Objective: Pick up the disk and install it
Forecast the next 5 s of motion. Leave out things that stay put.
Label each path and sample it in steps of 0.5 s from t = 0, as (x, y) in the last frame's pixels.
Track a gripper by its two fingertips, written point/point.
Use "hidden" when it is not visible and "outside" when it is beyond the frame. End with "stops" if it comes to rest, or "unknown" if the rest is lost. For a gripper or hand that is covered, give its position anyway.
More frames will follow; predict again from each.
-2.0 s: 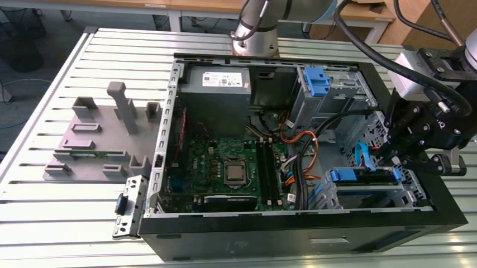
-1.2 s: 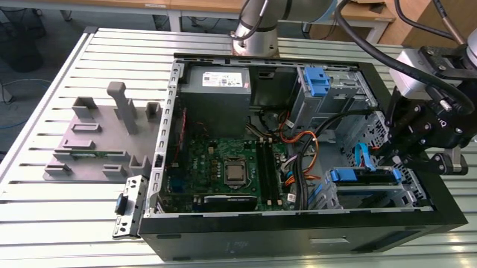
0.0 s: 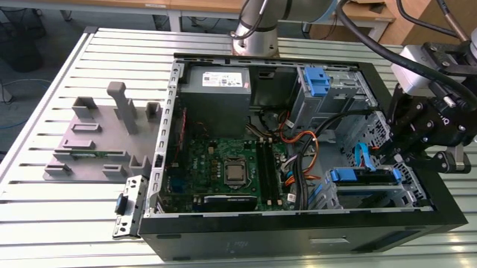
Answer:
black robot gripper: (379, 151)/(384, 158) (380, 150)/(384, 158) (380, 150)/(385, 158) (381, 149)/(385, 158) (381, 148)/(386, 158) (382, 147)/(387, 158) (382, 146)/(387, 158) (383, 145)/(389, 158) stops

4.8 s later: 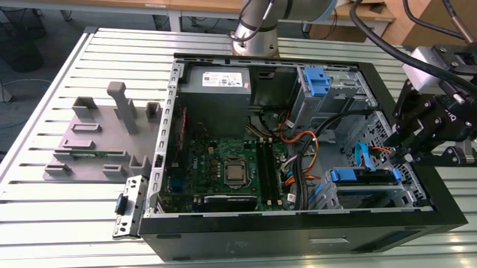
black robot gripper: (385, 143)/(392, 160) (387, 144)/(394, 161) (389, 146)/(396, 163) (391, 147)/(397, 164) (391, 147)/(397, 164) (390, 151)/(394, 161) (389, 153)/(392, 159) (387, 153)/(390, 159) (382, 153)/(385, 159) (383, 159)/(386, 165) (384, 162)/(387, 168)

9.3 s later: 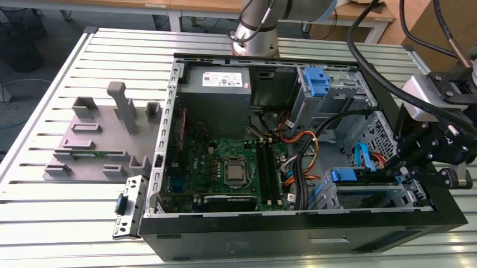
black robot gripper: (385, 165)/(388, 170) (383, 164)/(386, 170) (381, 164)/(384, 170) (379, 163)/(382, 169) (378, 163)/(381, 169) stops

